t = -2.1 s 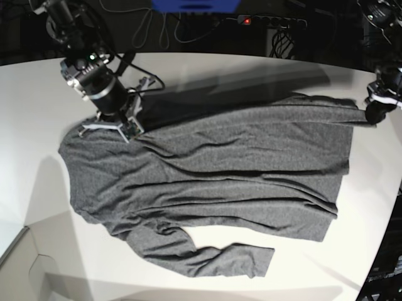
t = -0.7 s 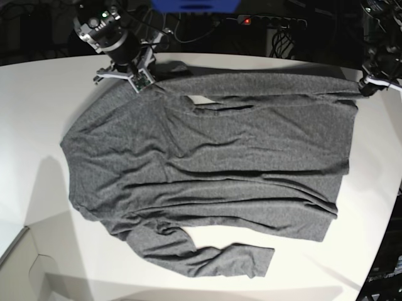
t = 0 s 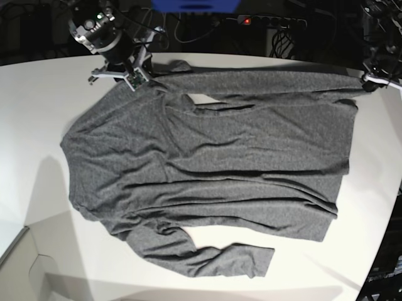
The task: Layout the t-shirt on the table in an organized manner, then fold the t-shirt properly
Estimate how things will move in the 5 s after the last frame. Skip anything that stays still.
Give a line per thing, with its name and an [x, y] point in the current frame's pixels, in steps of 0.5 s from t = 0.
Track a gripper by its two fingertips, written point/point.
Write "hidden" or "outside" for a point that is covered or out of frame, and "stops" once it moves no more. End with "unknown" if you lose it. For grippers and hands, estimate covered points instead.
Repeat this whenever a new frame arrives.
robot's left gripper: [367, 88]/[366, 88] [364, 78]/[364, 79] [370, 76]/[360, 83] [387, 110]/[374, 118] [346, 147]/[333, 155] [348, 142]/[336, 150] [351, 140]/[339, 148] [357, 191]/[345, 199] [276, 236]/[276, 236] [277, 211]/[277, 211] [305, 209]/[305, 209]
robot's right gripper: [151, 74]/[144, 79] [148, 81]/[141, 85] [130, 99]/[122, 104] [122, 132]/[115, 135] [106, 201]/[106, 202] [106, 206]/[105, 206] [78, 206]/[78, 206] [77, 215]/[76, 215] [79, 160]/[78, 160] [80, 144]/[79, 144] [80, 141]/[79, 141]

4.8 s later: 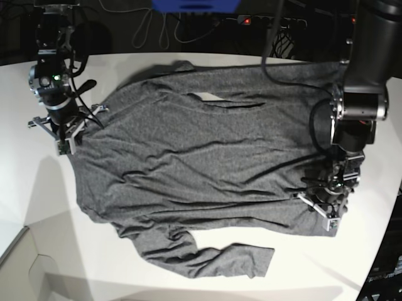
robot's left gripper: [308, 207]/[308, 207] [298, 232]/[297, 232] [317, 200]/[317, 200] [324, 160]/[324, 160] [331, 166]/[331, 166] [340, 181]/[340, 181] [364, 147]/[363, 147] [369, 69]/[350, 73] [367, 69]/[349, 74] [367, 71]/[349, 77] [365, 76]/[351, 81]
robot's right gripper: [79, 141]/[78, 141] [81, 135]/[80, 136] [97, 117]/[96, 117] [91, 104]/[90, 104] [88, 96]/[87, 96] [91, 94]/[90, 95] [91, 104]/[90, 104] [114, 92]/[108, 94] [117, 86]/[106, 90] [116, 83]/[106, 87] [116, 83]/[106, 87]

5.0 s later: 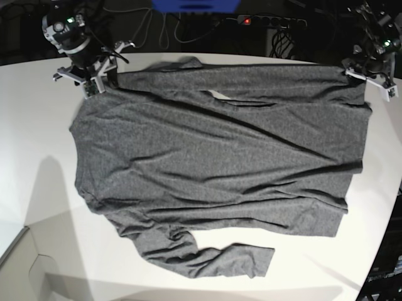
grey long-sleeved t-shirt: [213, 156] [213, 156] [213, 156] [213, 156] [212, 158] [212, 159] [212, 162] [212, 166] [212, 169] stops
robot's left gripper: [365, 76]/[350, 81] [353, 80]/[352, 80] [355, 83]/[354, 83] [355, 83]/[354, 83] [356, 83]/[354, 83] [363, 95]/[361, 95] [379, 101]/[378, 102] [381, 110]/[380, 111] [378, 118]/[377, 118] [376, 119]/[375, 119] [371, 124]/[370, 125]
robot's right gripper: [116, 83]/[106, 87] [128, 84]/[114, 90] [167, 67]/[148, 79] [161, 66]/[144, 77] [151, 71]/[149, 73] [148, 87]/[147, 87] [146, 101]/[146, 102] [145, 126]/[144, 127] [146, 147]/[145, 148] [155, 153]/[154, 154] [156, 163]/[155, 163]

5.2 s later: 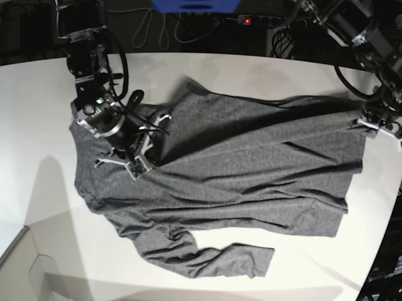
robot's left gripper: [368, 125]/[367, 125] [376, 125]/[375, 126] [365, 139]/[365, 140] [374, 139]/[374, 140] [376, 110]/[376, 111] [366, 114]/[366, 115] [366, 130]/[365, 131] [357, 134]/[356, 141] [365, 142]/[365, 154] [378, 151]/[378, 163] [385, 109]/[382, 119]
robot's right gripper: [156, 163]/[155, 163] [156, 163]/[155, 163] [156, 162]/[156, 162] [156, 162]/[156, 162] [159, 160]/[158, 161] [161, 159]/[161, 160] [161, 159]/[161, 160] [161, 159]/[160, 160] [161, 157]/[161, 157] [161, 157]/[161, 157] [161, 153]/[160, 154]

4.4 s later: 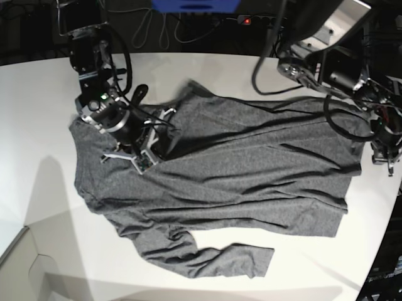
grey long-sleeved t-shirt: [213, 170] [213, 170] [213, 170] [213, 170] [213, 170] [213, 170] [214, 169] [216, 169] [217, 168] [219, 167] [221, 166]
robot's left gripper: [378, 153]/[379, 165] [382, 111]/[380, 121] [387, 110]/[384, 120] [373, 114]/[364, 132] [368, 113]/[361, 130] [365, 124]/[365, 125] [375, 127]/[375, 128] [378, 125]/[377, 126] [381, 126]/[380, 127] [385, 127]/[384, 128] [393, 133]/[392, 134]
robot's right gripper: [161, 157]/[161, 157] [160, 153]/[160, 154] [161, 152]/[139, 165] [159, 135]/[137, 146] [159, 123]/[137, 135] [187, 96]/[167, 110] [187, 88]/[167, 102] [200, 81]/[180, 94] [207, 90]/[187, 102] [202, 94]/[197, 97] [200, 84]/[199, 85]

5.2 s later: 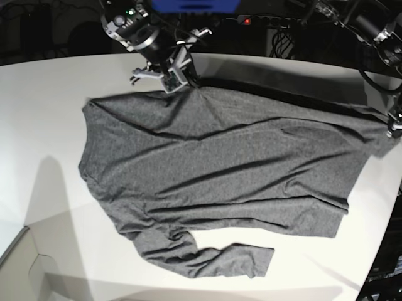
grey long-sleeved t-shirt: [221, 166] [221, 165] [220, 167] [215, 173] [211, 175] stops
robot's left gripper: [394, 135]/[394, 136] [394, 136]/[393, 137] [400, 148]/[399, 149] [387, 167]/[386, 168] [376, 195]/[375, 196] [370, 216]/[369, 217] [362, 205]/[361, 206] [389, 159]/[388, 161] [384, 158]/[383, 159] [365, 186]/[364, 187] [354, 184]/[353, 185]
robot's right gripper: [198, 81]/[196, 82] [194, 66]/[193, 67] [198, 83]/[197, 84] [197, 112]/[196, 113] [193, 128]/[192, 129] [189, 144]/[188, 144] [188, 150]/[187, 151] stops

